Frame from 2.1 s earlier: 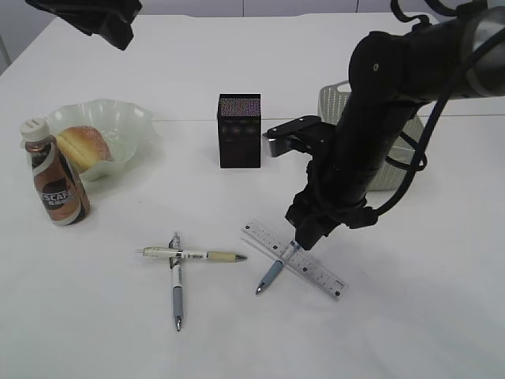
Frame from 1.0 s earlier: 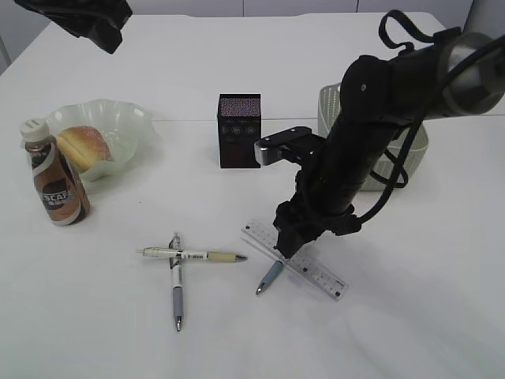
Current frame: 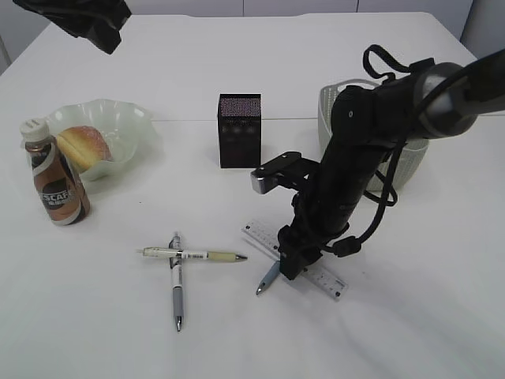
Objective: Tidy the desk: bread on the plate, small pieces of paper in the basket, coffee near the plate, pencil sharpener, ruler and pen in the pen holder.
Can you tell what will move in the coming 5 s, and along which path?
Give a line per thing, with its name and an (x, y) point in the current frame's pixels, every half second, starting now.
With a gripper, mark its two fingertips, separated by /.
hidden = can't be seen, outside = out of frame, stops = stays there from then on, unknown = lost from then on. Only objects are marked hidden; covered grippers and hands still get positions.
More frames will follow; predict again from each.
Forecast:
clear plastic ruler: (294, 260) (294, 260) (293, 258) (287, 251) (282, 232) (277, 181) (273, 135) (269, 103) (266, 70) (259, 52) (248, 52)
robot's left gripper: (81, 29)/(109, 43) (81, 30)/(109, 44) (81, 30)/(109, 43) (81, 30)/(108, 44) (81, 30)/(108, 44) (80, 30)/(108, 44) (81, 29)/(109, 43) (83, 30)/(110, 44) (85, 28)/(112, 42) (91, 29)/(118, 43) (90, 28)/(117, 42)
robot's right gripper: (289, 272)/(307, 253) (289, 275)/(307, 256) (291, 269)/(301, 260) (285, 258)/(296, 250) (278, 236)/(289, 230) (258, 184)/(271, 179) (279, 138)/(294, 133) (285, 95)/(301, 91) (270, 60)/(285, 57) (255, 56)/(270, 55) (243, 63)/(257, 62)

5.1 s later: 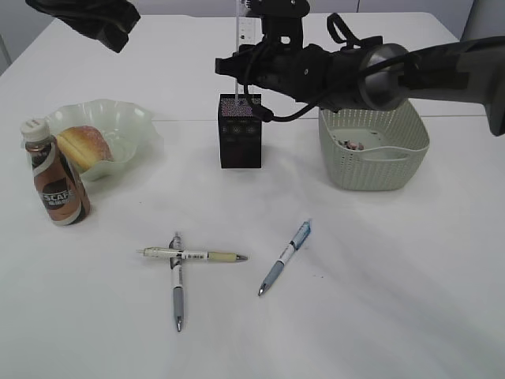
clear plastic ruler: (246, 52) (246, 61) (246, 66) (242, 78) (234, 119) stops
robot's left gripper: (90, 28)/(117, 41) (91, 26)/(118, 40) (91, 25)/(118, 39) (91, 25)/(118, 38) (89, 23)/(116, 37) (74, 51)/(102, 65) (69, 78)/(97, 91) (82, 85)/(110, 95) (85, 86)/(113, 97) (102, 93)/(129, 101) (106, 95)/(132, 101)
robot's right gripper: (243, 62)/(257, 62) (242, 72)/(256, 72) (242, 71)/(256, 71) (239, 74)/(257, 74) (236, 77)/(254, 77) (222, 75)/(242, 74) (232, 118)/(252, 117) (275, 149)/(299, 152) (272, 176)/(295, 183) (281, 182)/(304, 189) (284, 200)/(309, 209)

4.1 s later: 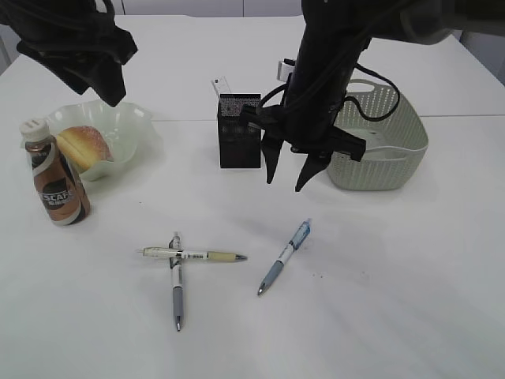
blue pen: (285, 257) (285, 257) (285, 257) (285, 257) (285, 257) (285, 257) (285, 257) (284, 260) (285, 259) (283, 238) (278, 198)
robot's left gripper: (85, 86)/(113, 97) (105, 94)/(132, 101) stops
robot's right gripper: (273, 178)/(297, 185) (283, 182)/(306, 189) (284, 204)/(309, 213) (274, 223)/(299, 231) (282, 243)/(308, 250) (283, 252)/(308, 258) (281, 256)/(307, 262) (286, 257)/(295, 260) (287, 257)/(292, 257) (277, 238)/(281, 238) (269, 194)/(273, 193)

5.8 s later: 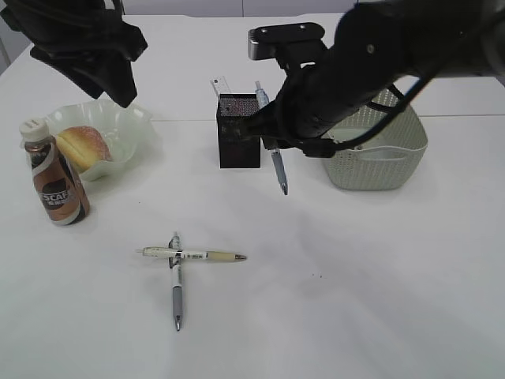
blue pen: (271, 137) (272, 102) (263, 69) (253, 43) (241, 47) (239, 67) (242, 78) (240, 95) (239, 119) stops
robot's left gripper: (100, 91)/(124, 98) (107, 83)/(131, 90) (113, 94)/(136, 101) (120, 78)/(143, 86) (116, 65)/(138, 73) (117, 65)/(140, 74) (121, 70)/(143, 79) (122, 68)/(144, 77) (122, 68)/(144, 77) (122, 68)/(144, 77) (90, 70)/(114, 78)
robot's right gripper: (272, 140)/(276, 139) (275, 125)/(279, 124) (264, 67)/(269, 66) (259, 39)/(263, 37) (242, 52)/(246, 51) (245, 67)/(249, 66) (244, 77)/(248, 76) (244, 83)/(248, 81) (235, 86)/(252, 80) (244, 72)/(263, 65) (242, 82)/(262, 73)

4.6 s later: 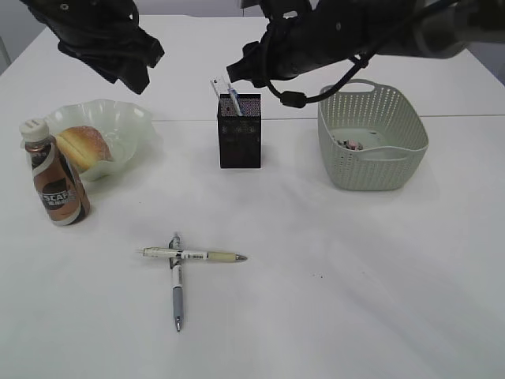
robot's left gripper: (117, 77)/(138, 86) (73, 34)/(100, 41) outside outside stops
robot's right gripper: (250, 73)/(270, 66) (235, 100)/(255, 89) (226, 167)/(236, 149) (186, 232)/(190, 209) (196, 251)/(199, 223) (188, 247)/(191, 220) (189, 251)/(192, 224) (192, 261)/(194, 234) (194, 268)/(196, 242) (194, 266)/(196, 244) (194, 265)/(196, 246)

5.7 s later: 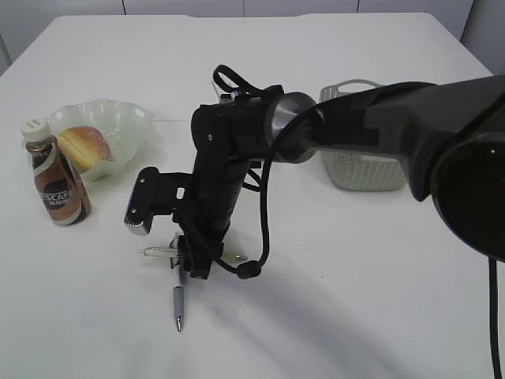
cream pen: (193, 254) (195, 253) (197, 228) (206, 172) (221, 106) (232, 73) (236, 65) (239, 57) (240, 77) (238, 113) (238, 120)
robot's right gripper: (195, 264)/(196, 248) (200, 263)/(200, 258) (196, 229)/(200, 226) (202, 188)/(208, 186) (216, 98)/(221, 95) (253, 49)/(259, 47) (249, 15)/(254, 14) (240, 53)/(245, 52) (244, 72)/(249, 71) (239, 78)/(255, 72) (257, 86)/(276, 80)

